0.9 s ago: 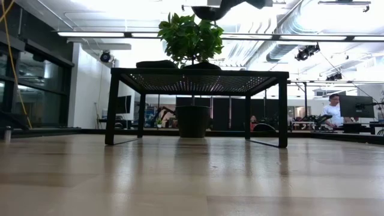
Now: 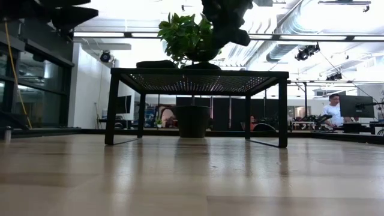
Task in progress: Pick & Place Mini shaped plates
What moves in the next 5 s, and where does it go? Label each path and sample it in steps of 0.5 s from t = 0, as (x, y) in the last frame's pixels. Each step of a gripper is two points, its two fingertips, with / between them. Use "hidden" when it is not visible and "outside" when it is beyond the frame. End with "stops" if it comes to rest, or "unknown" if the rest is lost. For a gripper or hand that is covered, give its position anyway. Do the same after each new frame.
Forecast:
small black shaped plate: (202, 54) (201, 55) (201, 55) (204, 58) (203, 64) stops
robot's left gripper: (98, 9)/outside (84, 9)/outside (94, 20)/(81, 8) (100, 36)/(91, 27) (100, 40)/(91, 31) (101, 40)/(91, 31) (101, 44)/(91, 36) stops
robot's right gripper: (211, 51)/(211, 51) (211, 52)/(211, 52) (211, 52)/(211, 52) (216, 56)/(216, 56) (212, 66)/(212, 66) (211, 65)/(214, 68) (219, 42)/(225, 47) (240, 23)/(245, 28) (256, 25)/(256, 30) (284, 36)/(284, 36) (303, 37)/(303, 37)

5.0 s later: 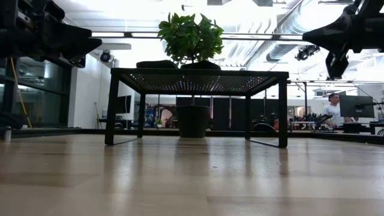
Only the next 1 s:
robot's right gripper: (303, 37)/(303, 37) (301, 38)/(301, 38) (302, 53)/(301, 53)

